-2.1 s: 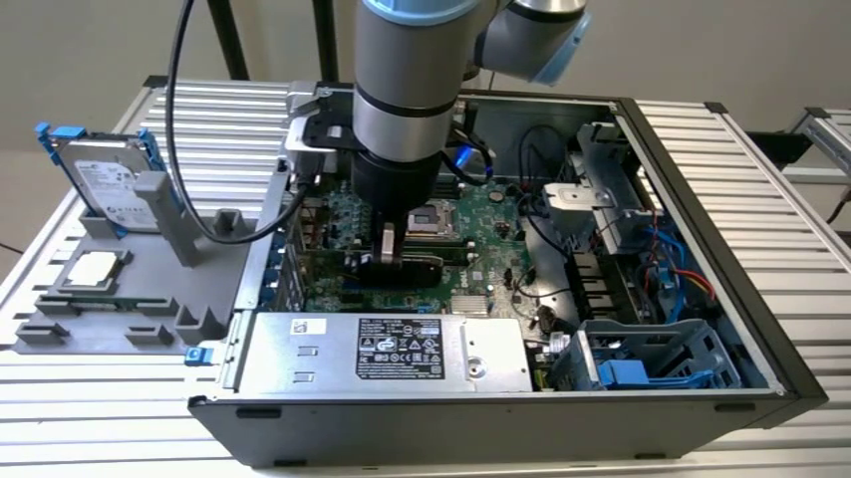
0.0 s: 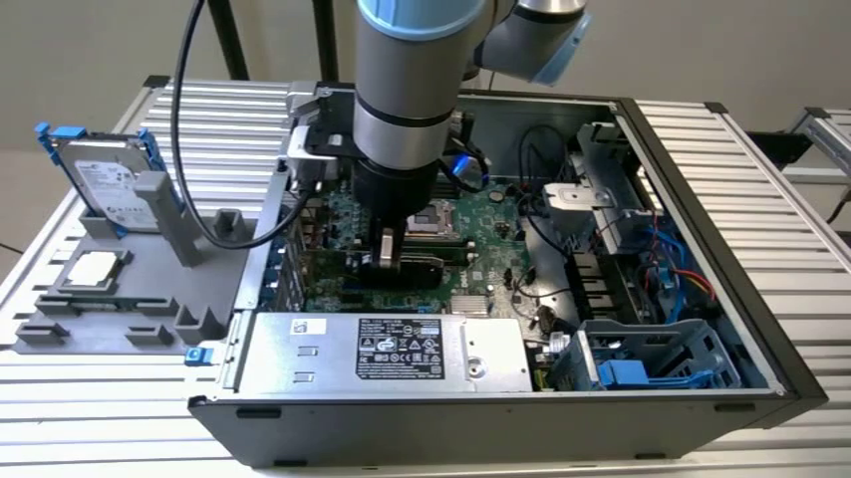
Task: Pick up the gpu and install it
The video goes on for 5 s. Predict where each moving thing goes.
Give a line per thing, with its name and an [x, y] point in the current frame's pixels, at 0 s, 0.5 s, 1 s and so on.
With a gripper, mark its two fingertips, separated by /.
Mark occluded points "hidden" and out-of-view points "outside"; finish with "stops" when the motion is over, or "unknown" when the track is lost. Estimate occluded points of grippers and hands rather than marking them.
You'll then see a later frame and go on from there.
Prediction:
gripper: [379, 270]/[379, 270] [378, 273]/[378, 273] [378, 274]/[378, 274] [380, 238]/[377, 299] [380, 232]/[377, 294] [381, 219]/[378, 282] [381, 210]/[378, 274] [381, 209]/[378, 272] [381, 209]/[378, 272] [379, 239]/[378, 251] [378, 246]/[378, 246]

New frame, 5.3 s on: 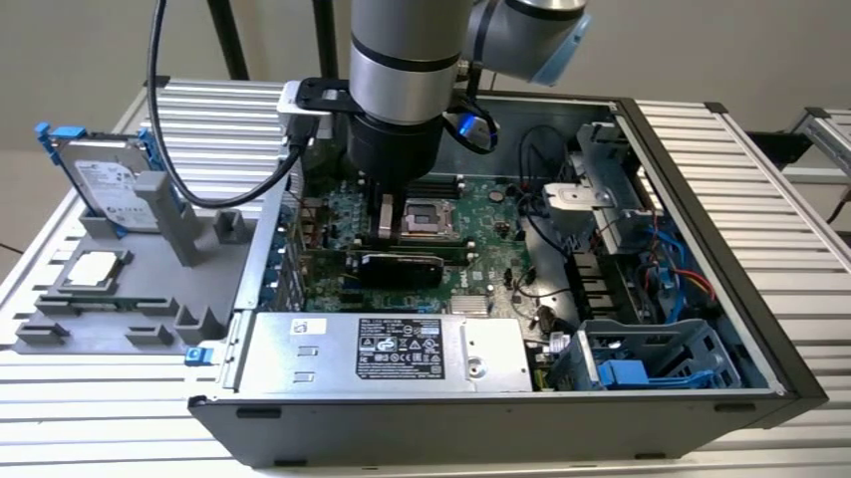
gripper: [379, 246]/[379, 246] [379, 246]/[379, 246] [379, 246]/[379, 246] [378, 240]/[378, 240] [369, 237]/[369, 237] [350, 236]/[350, 236] [339, 234]/[339, 234] [333, 232]/[333, 232] [327, 230]/[327, 230] [319, 229]/[319, 229] [311, 229]/[311, 229]

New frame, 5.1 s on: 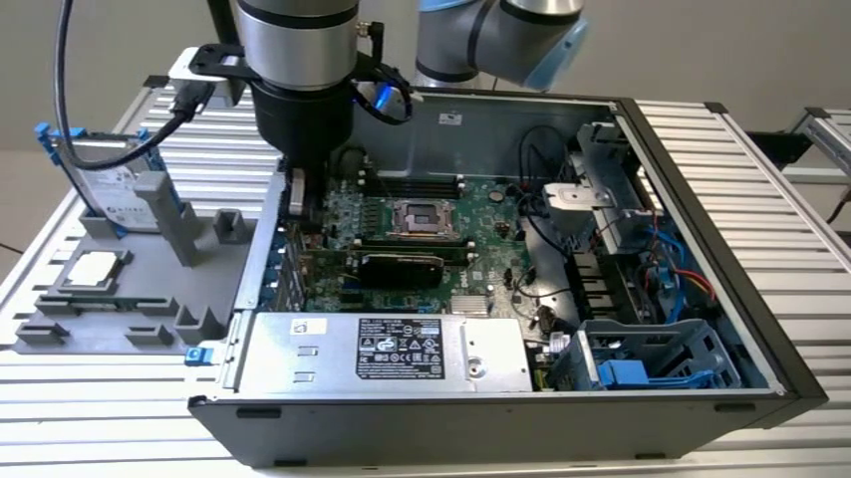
gripper: [309, 229]/[309, 229] [303, 228]/[303, 228] [298, 229]/[298, 229] [299, 229]/[299, 229] [304, 222]/[304, 222] [320, 221]/[320, 221] [342, 221]/[342, 221] [357, 221]/[357, 221] [365, 221]/[365, 221] [371, 222]/[371, 222] [374, 222]/[374, 222]

